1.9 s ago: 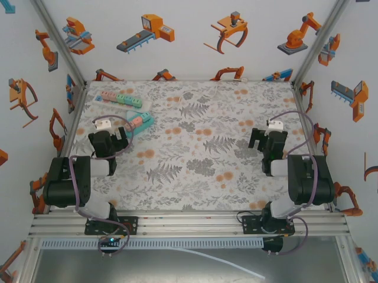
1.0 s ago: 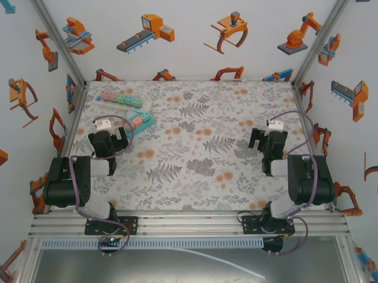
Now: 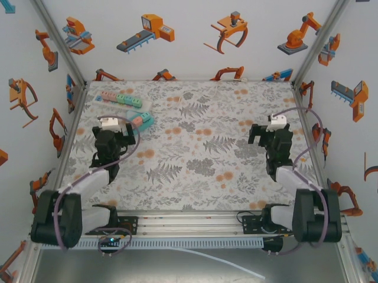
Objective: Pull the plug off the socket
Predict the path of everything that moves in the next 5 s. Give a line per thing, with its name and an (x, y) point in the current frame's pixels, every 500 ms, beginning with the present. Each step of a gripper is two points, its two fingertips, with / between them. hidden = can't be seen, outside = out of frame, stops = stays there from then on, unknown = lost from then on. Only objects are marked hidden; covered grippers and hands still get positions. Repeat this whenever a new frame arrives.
teal triangular power socket: (138, 124) (138, 124) (137, 123) (139, 121) (155, 121) (172, 129) (178, 140) (190, 163) stops
teal plug: (145, 117) (145, 117) (145, 117) (144, 114) hidden hidden hidden hidden (202, 161) stops
salmon pink plug: (138, 121) (138, 121) (137, 121) (136, 120) hidden hidden hidden hidden (192, 162) stops
dusty pink plug: (129, 126) hidden (129, 126) (129, 124) hidden hidden hidden hidden hidden hidden (181, 162)
robot's left gripper: (107, 125)/(128, 123) (122, 108)/(145, 110) (118, 110)/(139, 109) (130, 112)/(147, 112) (155, 117)/(168, 125) (174, 128)/(181, 138) (179, 137)/(182, 143) (191, 159)/(192, 171) (187, 151)/(190, 170) (167, 114)/(181, 121) (173, 132)/(186, 133)
robot's right gripper: (253, 123)/(274, 123) (191, 122)/(205, 104) (170, 132)/(178, 113) (189, 147)/(199, 128) (194, 145)/(207, 128) (207, 142)/(224, 125) (209, 144)/(226, 128) (221, 144)/(241, 127) (223, 144)/(243, 125) (203, 159)/(206, 140) (194, 165)/(194, 156)

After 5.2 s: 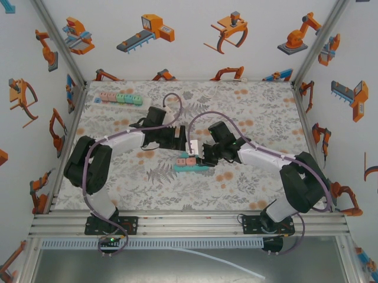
teal plug: (201, 161) hidden hidden hidden hidden (211, 137) (211, 141) (211, 146) (212, 147) (214, 147) hidden
robot's left gripper: (179, 140)/(190, 141) (182, 149)/(191, 150) (183, 149)/(191, 150) (184, 150)/(192, 151) (185, 150)/(193, 151) (181, 145)/(192, 147) (184, 139)/(195, 144) (185, 138)/(196, 149) (180, 134)/(194, 144) (174, 131)/(190, 140) (166, 131)/(182, 136)
robot's right gripper: (193, 163)/(192, 157) (193, 163)/(192, 157) (192, 165)/(191, 158) (193, 166)/(193, 160) (192, 163)/(191, 156) (203, 133)/(207, 128) (223, 129)/(227, 131) (215, 134)/(218, 137) (215, 135)/(221, 139) (221, 129)/(229, 131) (194, 154)/(199, 142)

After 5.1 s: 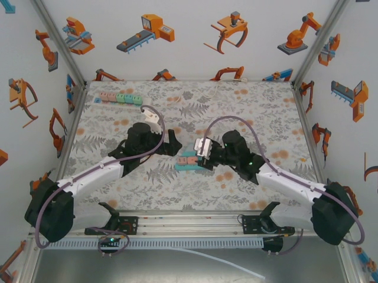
salmon pink plug: (193, 160) hidden hidden hidden (193, 160) (192, 160) (192, 160) hidden hidden (203, 147) (215, 157)
robot's left gripper: (164, 132)/(180, 136) (162, 133)/(178, 136) (177, 137)/(188, 138) (182, 145)/(189, 146) (184, 144)/(189, 145) (184, 144)/(191, 145) (186, 146)/(193, 147) (185, 146)/(192, 147) (184, 146)/(191, 147) (180, 144)/(190, 146) (191, 144)/(199, 153)
robot's right gripper: (191, 158)/(194, 146) (185, 164)/(185, 155) (185, 165)/(185, 158) (185, 164)/(184, 157) (184, 162)/(184, 155) (184, 161)/(184, 154) (184, 161)/(184, 155) (183, 163)/(183, 156) (180, 157)/(181, 150) (191, 139)/(196, 134) (224, 143)/(229, 145)

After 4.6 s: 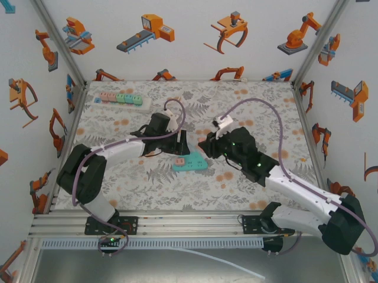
teal triangular power socket: (190, 160) (190, 160) (190, 160) (190, 160) (190, 161) (190, 161) (189, 163) (189, 166) stops
salmon pink plug: (203, 147) (218, 159) (211, 160) (214, 160) hidden hidden hidden hidden hidden hidden hidden
dusty pink plug: (180, 162) hidden hidden hidden hidden hidden hidden hidden hidden (181, 170) (178, 170)
robot's left gripper: (180, 141)/(190, 143) (191, 143)/(199, 153) (186, 137)/(198, 149) (178, 133)/(193, 144) (149, 132)/(166, 131) (144, 138)/(161, 133) (158, 143)/(170, 140) (174, 155)/(183, 154) (176, 156)/(183, 156) stops
robot's right gripper: (200, 135)/(205, 132) (223, 146)/(228, 149) (217, 147)/(223, 151) (219, 147)/(228, 151) (191, 146)/(201, 137) (173, 168)/(174, 156) (172, 170)/(171, 164) (175, 174)/(174, 167) stops

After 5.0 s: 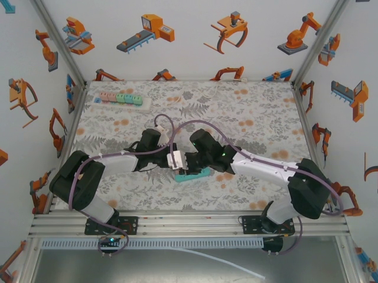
white power strip with coloured plugs: (121, 101) (121, 101) (121, 101) (121, 101) (121, 101) (121, 101) (121, 101) (125, 103) (129, 106) (144, 114) (147, 119)
dusty pink plug: (178, 170) (195, 170) (212, 171) (223, 171) stops
robot's left gripper: (177, 157)/(183, 157) (172, 156)/(181, 156) (164, 142)/(178, 145) (158, 125)/(175, 129) (162, 105)/(180, 113) (140, 73)/(153, 89) (147, 92)/(151, 108) (146, 96)/(147, 109) (154, 100)/(156, 110) (177, 111)/(180, 120) (173, 110)/(182, 121)
robot's right gripper: (174, 173)/(173, 166) (185, 153)/(188, 147) (226, 146)/(231, 147) (221, 159)/(226, 163) (226, 151)/(237, 156) (223, 144)/(237, 140) (218, 141)/(232, 136) (218, 139)/(231, 135) (220, 139)/(233, 134) (229, 141)/(243, 138) (231, 145)/(245, 141)

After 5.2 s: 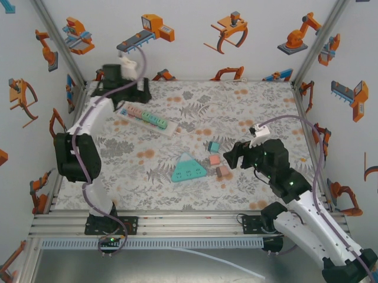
white power strip with coloured plugs: (147, 120) (147, 120) (149, 121) (162, 128) (175, 135) (183, 139) stops
teal plug: (214, 147) (214, 147) (214, 147) (217, 148) (221, 149) stops
robot's left gripper: (135, 85)/(152, 88) (103, 100)/(113, 92) (117, 107)/(123, 102) (134, 126)/(140, 120) (145, 136)/(151, 131) (138, 138)/(147, 132) (136, 135)/(147, 131) (139, 132)/(149, 128) (145, 130)/(153, 127) stops
robot's right gripper: (228, 144)/(241, 141) (226, 143)/(239, 141) (225, 143)/(239, 141) (226, 144)/(239, 142) (220, 138)/(234, 134) (202, 127)/(210, 115) (199, 138)/(199, 127) (198, 137)/(198, 131) (196, 135)/(196, 130) (195, 131)/(195, 126) (195, 132)/(196, 127)

